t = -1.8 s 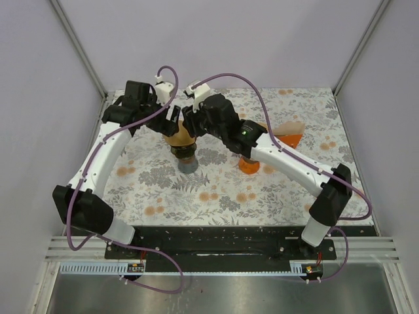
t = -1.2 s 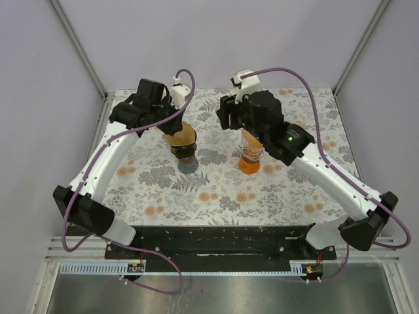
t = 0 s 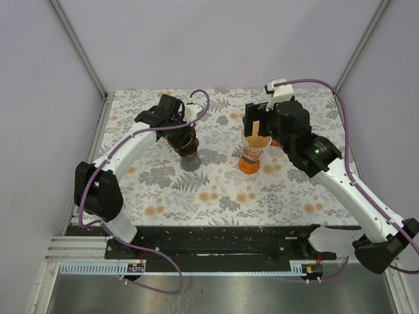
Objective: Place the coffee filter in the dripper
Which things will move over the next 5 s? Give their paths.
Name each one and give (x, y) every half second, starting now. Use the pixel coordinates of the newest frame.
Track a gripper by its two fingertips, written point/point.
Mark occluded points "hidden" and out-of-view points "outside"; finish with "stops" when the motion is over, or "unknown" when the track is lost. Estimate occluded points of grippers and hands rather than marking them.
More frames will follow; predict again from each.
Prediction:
robot's left gripper: (189, 145)/(189, 145) (187, 140)/(189, 142) (185, 135)/(190, 139) stops
robot's right gripper: (244, 118)/(269, 113) (244, 118)/(269, 113) (243, 120)/(268, 114) (238, 121)/(260, 114) (208, 131)/(220, 125) (193, 132)/(202, 127) (193, 136)/(201, 131) (195, 140)/(206, 133) (198, 141)/(206, 134) (194, 139)/(201, 134) (197, 136)/(197, 136)

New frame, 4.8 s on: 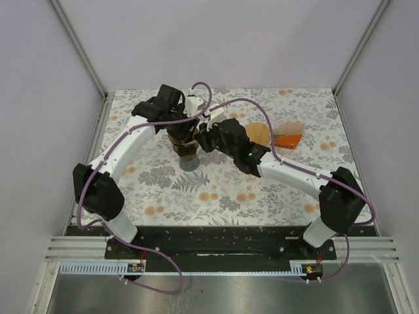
robot's left gripper: (185, 135)/(191, 141) (183, 133)/(192, 141) (178, 130)/(190, 141) (165, 119)/(179, 131) (161, 122)/(174, 128) (168, 131)/(175, 135) (169, 131)/(176, 135) (169, 131)/(176, 135) (168, 132)/(176, 136) (164, 125)/(179, 133) (155, 112)/(175, 121)
robot's right gripper: (195, 136)/(197, 135) (197, 136)/(197, 136) (198, 136)/(198, 136) (197, 135)/(197, 135) (196, 134)/(196, 134) (194, 134)/(194, 134) (188, 135)/(199, 129) (185, 126)/(197, 120) (187, 134)/(198, 129) (187, 132)/(201, 126) (193, 117)/(210, 109)

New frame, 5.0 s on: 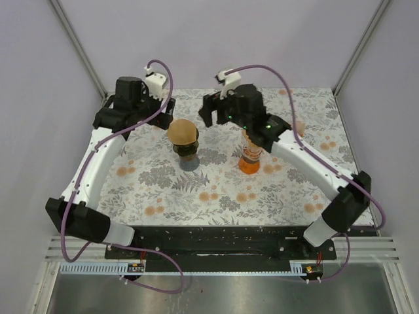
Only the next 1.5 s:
robot's left gripper: (150, 109)/(172, 118) (98, 111)/(124, 110) (104, 151)/(127, 147) (112, 158)/(134, 152)
robot's right gripper: (200, 112)/(218, 103) (306, 100)/(330, 106) (313, 141)/(334, 152) (308, 154)/(328, 163)

